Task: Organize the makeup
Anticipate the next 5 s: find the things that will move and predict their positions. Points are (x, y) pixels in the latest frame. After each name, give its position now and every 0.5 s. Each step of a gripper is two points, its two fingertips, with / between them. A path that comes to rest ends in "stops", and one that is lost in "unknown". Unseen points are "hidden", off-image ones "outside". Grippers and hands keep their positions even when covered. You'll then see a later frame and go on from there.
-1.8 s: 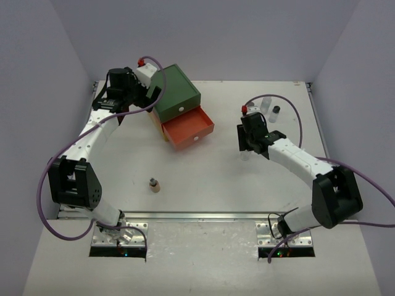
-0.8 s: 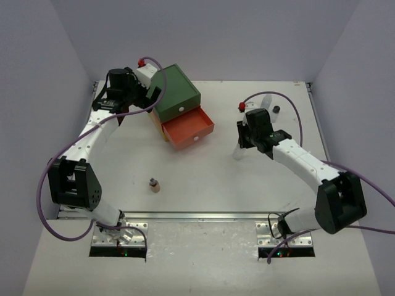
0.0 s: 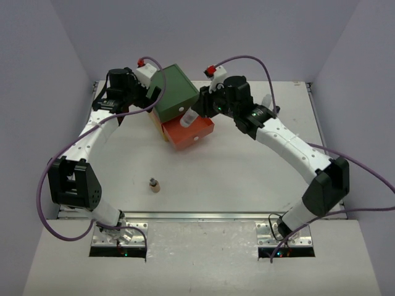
clear bottle with blue label: (190, 117) (180, 130) (182, 133) (185, 137) stops
robot's right gripper: (193, 106)/(198, 104) (179, 121)/(183, 120) (183, 121)/(187, 121) (190, 120)/(200, 118) (192, 123)/(203, 119) (259, 90)/(276, 93) (273, 94)/(288, 98) (276, 104)/(288, 108) (272, 105)/(284, 109) (274, 111)/(278, 112) (275, 114)/(280, 115)

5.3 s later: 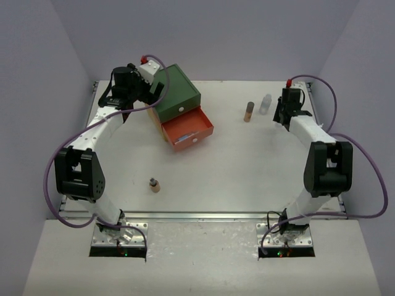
clear bottle with black cap: (280, 120) hidden (194, 114) (177, 127) (178, 130) (182, 132) stops
robot's right gripper: (278, 116)/(284, 118) (253, 99)/(259, 99) (187, 120)/(192, 117) (174, 125)/(177, 124) (176, 129)/(180, 127) (180, 128)/(188, 126) (183, 114)/(194, 109) (253, 75)/(271, 76) (264, 84)/(278, 87) (264, 89)/(276, 91) (263, 96)/(273, 98)

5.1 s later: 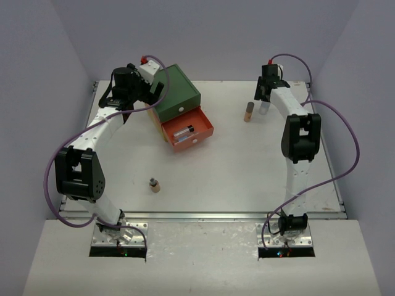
tall clear bottle with clear cap: (265, 104) (266, 104) (270, 104) (218, 90) (188, 118) (178, 125) stops
robot's right gripper: (261, 98)/(273, 100) (265, 100)/(271, 101) (268, 99)/(275, 99) (219, 75)/(228, 72) (185, 122)/(191, 118) (176, 125)/(182, 122) (176, 120)/(181, 118) stops

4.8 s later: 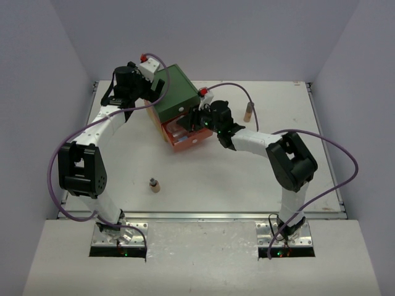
clear bottle with blue label: (186, 138) (186, 138) (186, 138) (186, 138) (185, 136) (180, 128) hidden hidden hidden hidden hidden
clear bottle with black cap: (183, 132) (183, 132) (183, 132) (183, 132) (182, 131) (178, 125) hidden hidden hidden hidden hidden
orange drawer: (188, 129) (188, 129) (188, 129) (188, 129) (187, 128) (182, 120) (177, 114) (175, 111) stops
robot's right gripper: (178, 121)/(183, 119) (179, 120)/(188, 118) (185, 112)/(196, 107) (195, 136)/(205, 130) (191, 141)/(198, 138) (185, 133)/(192, 131) (179, 122)/(186, 121) (179, 121)/(186, 120) (180, 131)/(188, 130) stops

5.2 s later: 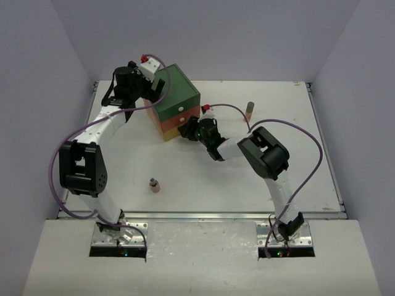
beige foundation bottle with black pump: (154, 185) (154, 185) (154, 185) (154, 185) (154, 185) (154, 185) hidden hidden hidden (162, 170) (171, 156)
yellow drawer: (175, 120) (175, 120) (175, 120) (178, 125) (184, 132) (190, 139) stops
robot's left gripper: (142, 78)/(160, 91) (142, 78)/(160, 91) (142, 78)/(160, 91) (142, 78)/(160, 90) (142, 78)/(160, 90) (142, 78)/(160, 90) (142, 80)/(160, 92) (136, 90)/(155, 102) (127, 102)/(146, 112) (129, 116)/(147, 126) (131, 114)/(148, 124)
robot's right gripper: (179, 128)/(185, 129) (181, 128)/(186, 129) (182, 129)/(185, 129) (182, 129)/(185, 129) (197, 147)/(199, 147) (200, 153)/(212, 151) (165, 192)/(169, 176) (145, 192)/(149, 177) (149, 186)/(150, 183) (150, 183)/(151, 180) (167, 148)/(170, 147)

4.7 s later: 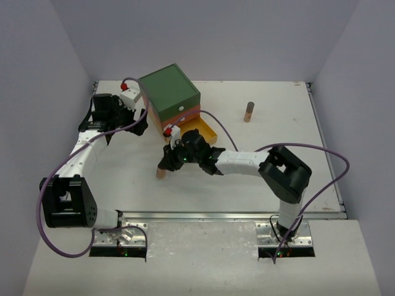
beige foundation bottle with black pump: (162, 170) (180, 143) (187, 137) (188, 140) (192, 142) (197, 143) stops
beige foundation tube with grey cap: (249, 112) (249, 112) (249, 112) (249, 112) (249, 112) (249, 112) (249, 112) (249, 112) (228, 110) (196, 124) (184, 136)
robot's right gripper: (158, 166)/(160, 164) (180, 135)/(183, 135) (184, 134)/(187, 135) (185, 131)/(193, 132) (195, 123)/(206, 121) (241, 100)/(260, 101) (243, 103)/(259, 103) (248, 107)/(252, 107) (245, 109)/(250, 108) (190, 117)/(194, 115) (180, 129)/(183, 128)

